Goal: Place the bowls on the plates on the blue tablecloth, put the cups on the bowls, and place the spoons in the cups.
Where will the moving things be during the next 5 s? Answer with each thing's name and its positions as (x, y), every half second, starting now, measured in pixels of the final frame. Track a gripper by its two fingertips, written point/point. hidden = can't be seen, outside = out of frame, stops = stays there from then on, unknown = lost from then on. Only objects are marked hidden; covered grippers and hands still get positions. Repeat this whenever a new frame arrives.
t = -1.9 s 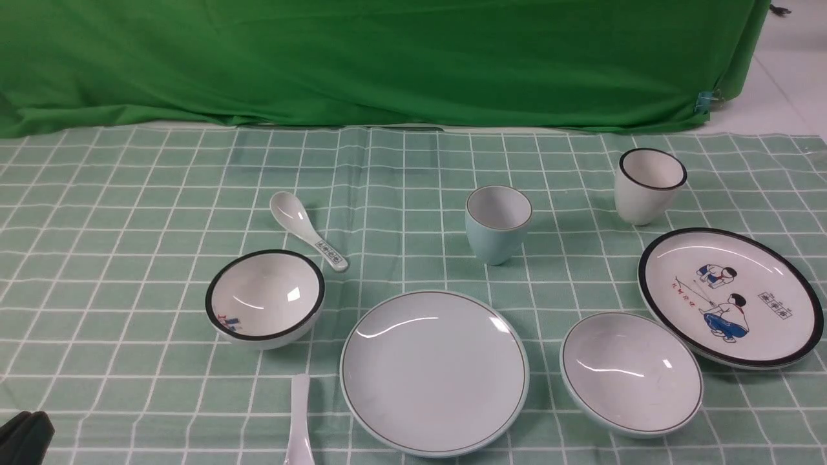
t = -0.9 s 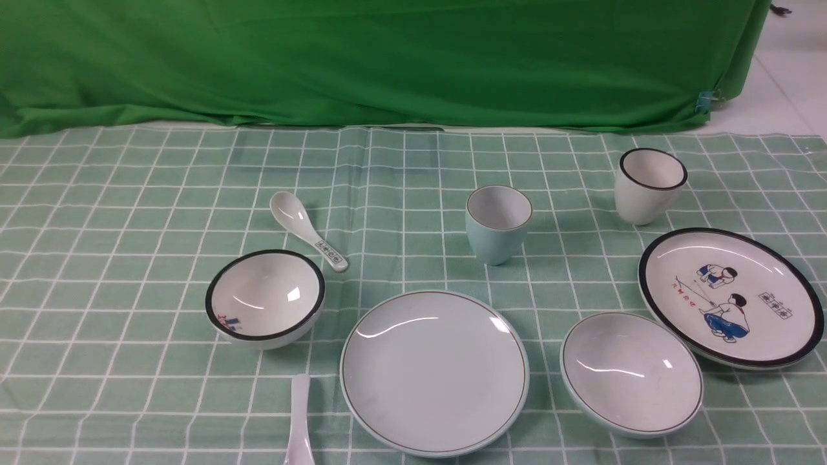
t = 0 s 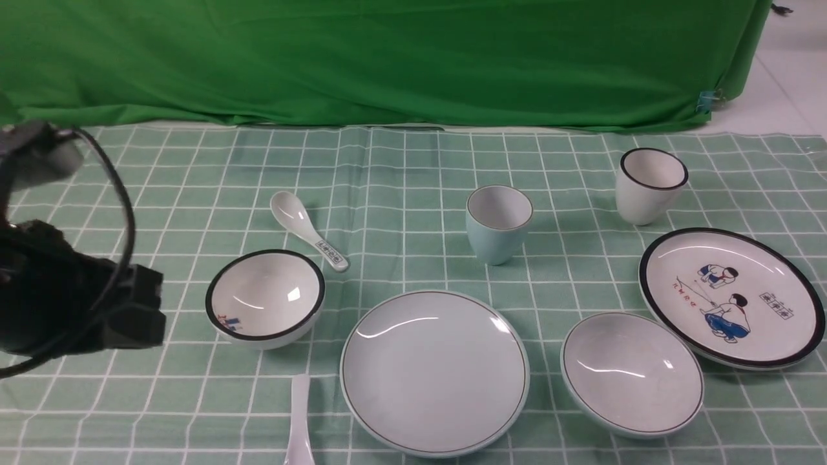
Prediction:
pale blue bowl: (632, 375) (632, 375) (632, 375) (591, 373) (523, 369) (455, 366) (430, 364) stops
pale blue cup: (499, 225) (499, 225) (499, 225) (499, 225) (499, 225) (499, 225) (499, 225) (499, 225) (495, 220) (476, 199) (444, 292)
robot's left gripper: (139, 317)/(141, 317) (296, 412)/(296, 412) (288, 348)/(288, 348) (279, 347)/(280, 348) (234, 330)/(234, 331) (193, 373)/(194, 373) (240, 375)/(241, 375) stops
robot's right gripper: outside (746, 352)/(752, 351) (661, 392)/(714, 387) (666, 374)/(680, 373) (560, 259)/(568, 259) (482, 337)/(489, 335) (453, 348)/(497, 342) (513, 148)/(558, 147) (506, 207)/(537, 206) (523, 122)/(531, 122) (458, 303)/(466, 298)

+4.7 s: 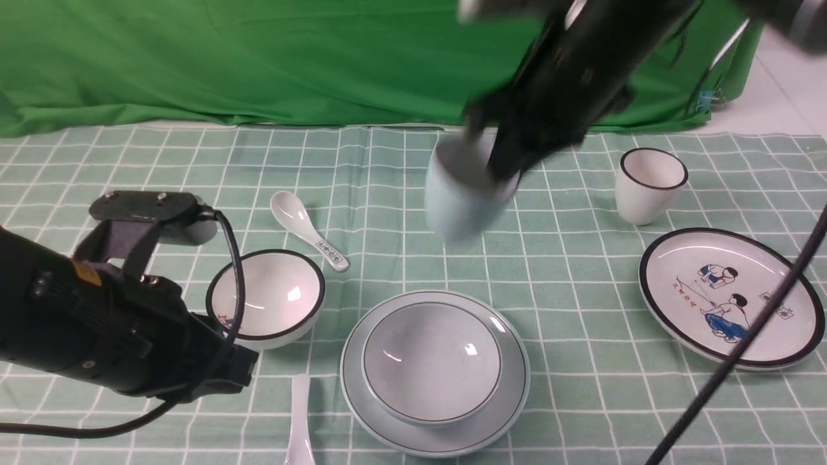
pale blue cup: (468, 189) (435, 333) (434, 342) stops
plain white spoon: (300, 437) (300, 437) (300, 437) (300, 437) (300, 437) (300, 437) (289, 396) (363, 281) (432, 250) (446, 289) (449, 310)
robot's left gripper: (237, 374)/(238, 374) (235, 373)/(236, 373) (234, 373)/(235, 373) (274, 368)/(275, 368) (287, 395)/(291, 395) (278, 411)/(325, 414) (279, 403)/(291, 405) (401, 195)/(414, 197) (441, 210)/(452, 216) (451, 247)/(461, 253) (422, 255)/(458, 274)
robot's right gripper: (492, 181)/(500, 179) (462, 305)/(469, 300) (438, 328)/(469, 313) (546, 193)/(550, 190) (702, 340)/(704, 339) (723, 334)/(725, 333) (728, 328)/(730, 326) (728, 327)/(731, 326) (722, 320)/(725, 319) (721, 318)/(723, 317) (722, 284)/(725, 282)

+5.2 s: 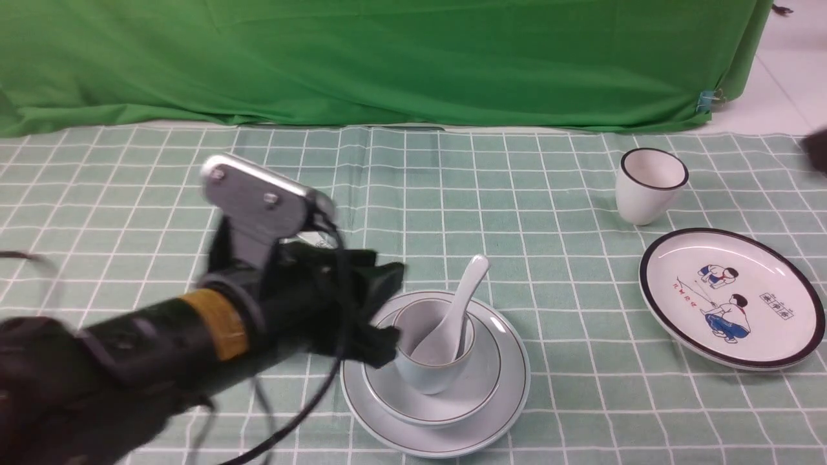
robot's left gripper: (378, 261)/(403, 274) (184, 352)/(184, 352) (147, 400)/(148, 401) (147, 399)/(148, 400) (90, 388)/(92, 389) (34, 424)/(35, 424) stops
robot's right gripper: (815, 156)/(818, 154) outside outside outside outside outside outside outside outside outside outside

